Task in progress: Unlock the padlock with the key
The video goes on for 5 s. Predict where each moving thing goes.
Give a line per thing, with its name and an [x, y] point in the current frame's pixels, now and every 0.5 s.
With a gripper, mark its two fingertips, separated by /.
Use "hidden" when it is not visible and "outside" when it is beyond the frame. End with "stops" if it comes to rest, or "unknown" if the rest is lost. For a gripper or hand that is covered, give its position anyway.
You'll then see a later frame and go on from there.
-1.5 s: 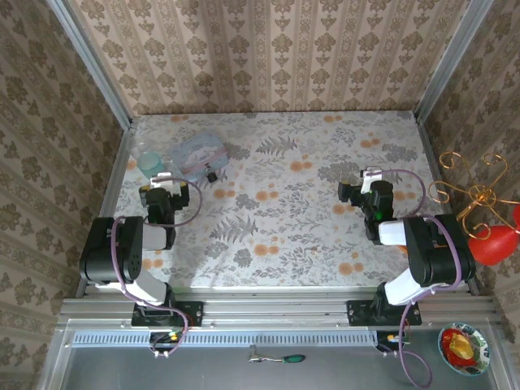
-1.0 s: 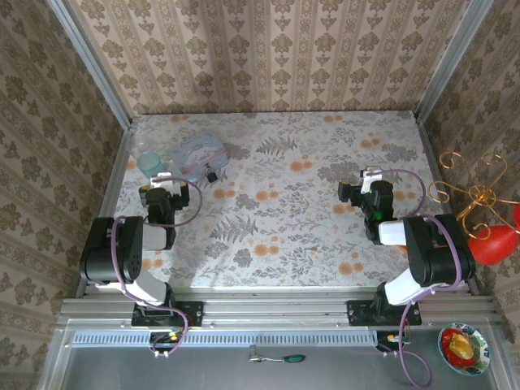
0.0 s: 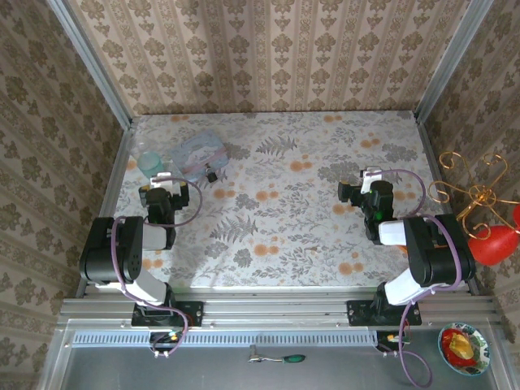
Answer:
robot's left gripper: [151, 186]/[179, 184] [151, 177]/[182, 174] [138, 179]/[168, 167] [165, 188]/[190, 182] [219, 216]/[243, 218] [221, 223]/[244, 227] [212, 218]/[235, 221] [211, 221]/[233, 223] [215, 223]/[238, 226] [214, 221]/[237, 224] [212, 220]/[235, 223]
robot's right gripper: [345, 182]/[373, 181] [334, 175]/[363, 169] [328, 146]/[354, 147] [292, 182]/[317, 177] [278, 218]/[305, 214] [294, 238]/[321, 239] [315, 245]/[335, 251] [317, 247]/[328, 250] [317, 247]/[327, 250] [307, 243]/[317, 246] [307, 243]/[319, 246]

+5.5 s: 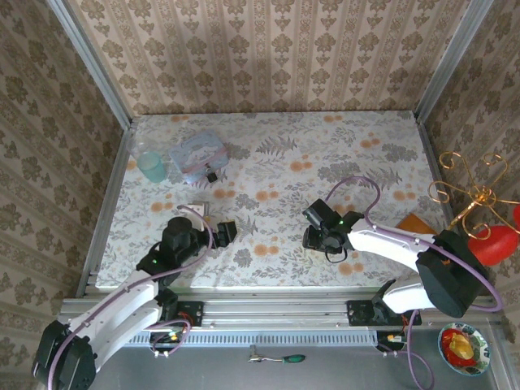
robot's left gripper: [210, 218]/[234, 221] [209, 219]/[233, 222] [210, 221]/[234, 224] [210, 221]/[234, 224] [210, 221]/[234, 224] [210, 220]/[233, 223] [209, 219]/[233, 222] [209, 220]/[233, 223] [212, 221]/[235, 222] [247, 215]/[263, 231] [268, 212]/[275, 228]
robot's right gripper: [309, 242]/[323, 245] [310, 245]/[323, 247] [313, 247]/[321, 247] [309, 248]/[315, 248] [307, 254]/[314, 255] [308, 258]/[314, 258] [307, 257]/[314, 258] [311, 255]/[312, 255] [305, 240]/[306, 240] [288, 219]/[289, 218] [273, 217]/[274, 217]

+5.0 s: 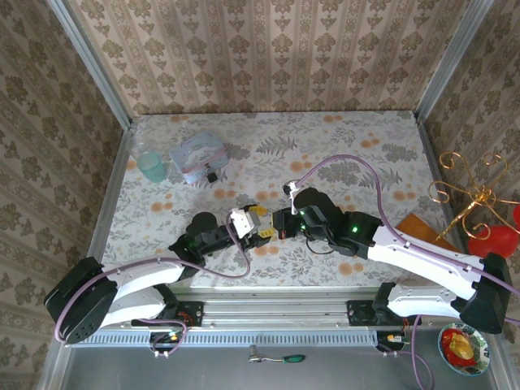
small metal key: [271, 222] [266, 218] [266, 215] [271, 208] [271, 208] [271, 209] [272, 210] [276, 199] [259, 194] [253, 191] [253, 189]
robot's left gripper: [268, 212]/[275, 228] [272, 218]/[273, 220] [270, 216]/[270, 217] [270, 200]/[270, 200] [271, 207]/[272, 208] [273, 210]/[274, 211] [273, 208]/[274, 211] [252, 189]/[261, 199] [238, 182]/[244, 181] [245, 181]/[247, 178] [249, 181]/[250, 179]
robot's right gripper: [273, 217]/[274, 217] [268, 213]/[269, 213] [269, 210]/[272, 210] [277, 202]/[287, 205] [275, 203]/[282, 208] [272, 208]/[277, 211] [274, 209]/[275, 210] [283, 196]/[284, 197] [262, 194]/[263, 194] [258, 191]/[259, 191] [257, 191]/[258, 191]

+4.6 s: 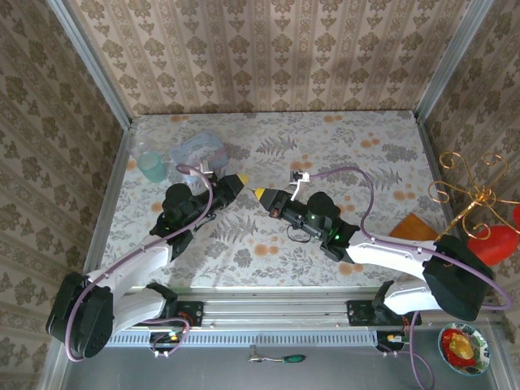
small metal key: [253, 190] [253, 189] [253, 188] [254, 188] [255, 188] [255, 188] [253, 188] [253, 189] [266, 192] [274, 196] [276, 200]
robot's left gripper: [245, 180]/[247, 177] [249, 182]/[251, 179] [251, 183]/[252, 182] [250, 183]/[250, 182] [246, 182]/[246, 182] [252, 182]/[252, 182] [252, 181]/[252, 180] [250, 177]/[253, 176] [202, 189]/[212, 183] [197, 197]/[208, 190] [203, 187]/[214, 180]
robot's right gripper: [258, 190]/[258, 191] [257, 190]/[258, 190] [258, 186]/[258, 186] [257, 187]/[257, 187] [266, 181]/[273, 185] [257, 188]/[261, 189] [253, 189]/[255, 189] [256, 188]/[256, 188] [272, 197]/[273, 197] [277, 201]/[278, 201] [280, 206]/[281, 206]

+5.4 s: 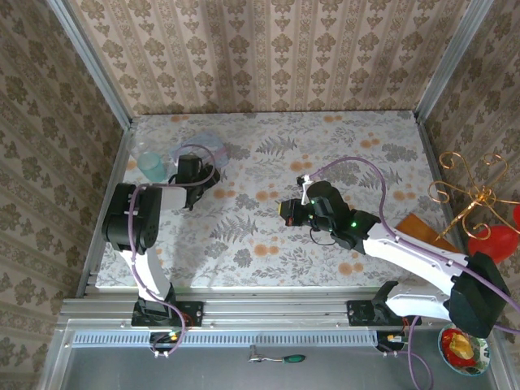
small metal key: [278, 203] [278, 205] [279, 206] [284, 212] [271, 213] [265, 213] [262, 212] [261, 212] stops
black padlock: hidden hidden hidden hidden [245, 200] [251, 201] [254, 203] stops
light blue tin box: [198, 157] [198, 157] [201, 159] [223, 169] [240, 180] [245, 181] [250, 183] [252, 184] stops
robot's left gripper: [203, 179]/[214, 173] [208, 175]/[213, 172] [215, 175]/[218, 174] [235, 191]/[238, 189] [248, 197]/[250, 196] [254, 199]/[256, 197] [257, 202]/[258, 200] stops
robot's right gripper: [281, 207]/[281, 207] [282, 209]/[283, 209] [282, 209]/[283, 209] [286, 215]/[287, 215] [274, 217]/[274, 217] [267, 217]/[268, 217] [265, 215]/[266, 215] stops

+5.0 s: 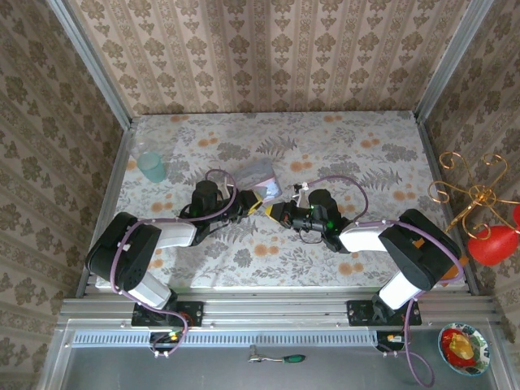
small metal key: [263, 208] [262, 209] [262, 207] [262, 205] [261, 203] [261, 203] [263, 203] [266, 202] [269, 201] [267, 198] [266, 197]
robot's left gripper: [261, 201]/[262, 199] [261, 200]/[262, 198] [261, 199]/[262, 197] [262, 196]/[262, 194] [262, 196]/[263, 194] [262, 194]/[263, 192] [263, 195]/[264, 193] [265, 196]/[266, 194] [266, 196]/[267, 194] [265, 191]/[266, 189] [264, 189]/[265, 187]
robot's right gripper: [267, 212]/[267, 212] [266, 212]/[266, 212] [266, 210]/[267, 210] [266, 207]/[266, 207] [266, 206]/[266, 206] [263, 206]/[263, 206] [266, 206]/[267, 207] [270, 205]/[270, 205] [272, 202]/[273, 203] [270, 199]/[270, 199] [269, 197]/[269, 197]

